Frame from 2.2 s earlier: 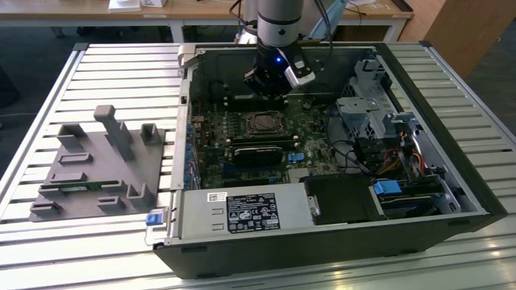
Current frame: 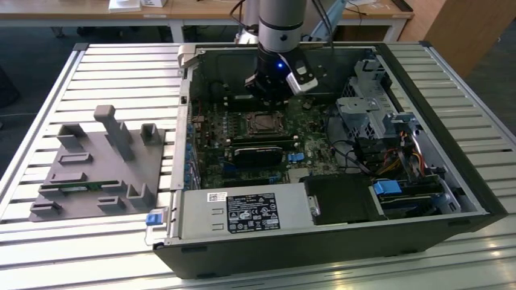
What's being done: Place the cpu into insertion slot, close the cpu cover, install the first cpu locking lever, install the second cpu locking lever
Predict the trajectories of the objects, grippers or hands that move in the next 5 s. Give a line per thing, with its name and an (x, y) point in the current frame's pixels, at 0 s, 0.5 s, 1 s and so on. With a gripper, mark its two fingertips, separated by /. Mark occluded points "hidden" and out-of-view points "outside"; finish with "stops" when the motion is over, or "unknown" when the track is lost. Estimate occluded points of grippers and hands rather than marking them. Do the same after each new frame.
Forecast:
gripper: (271, 116)/(271, 116) (271, 117)/(271, 117) (271, 113)/(271, 113) (272, 116)/(272, 116) (273, 121)/(273, 121) (274, 125)/(274, 125) (274, 128)/(274, 128) (275, 131)/(275, 131) (273, 132)/(273, 132) (264, 133)/(264, 133) (262, 134)/(262, 134)

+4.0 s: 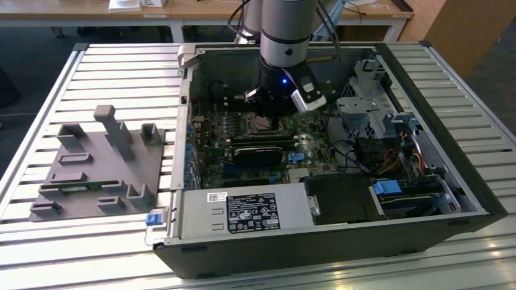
gripper: (273, 132)/(273, 132) (264, 133)/(264, 133) (262, 134)/(262, 134) (261, 135)/(261, 135) (261, 134)/(261, 134) (261, 137)/(261, 137) (258, 138)/(257, 138) (256, 139)/(256, 139) (255, 138)/(255, 138) (253, 139)/(253, 139) (251, 139)/(251, 139)

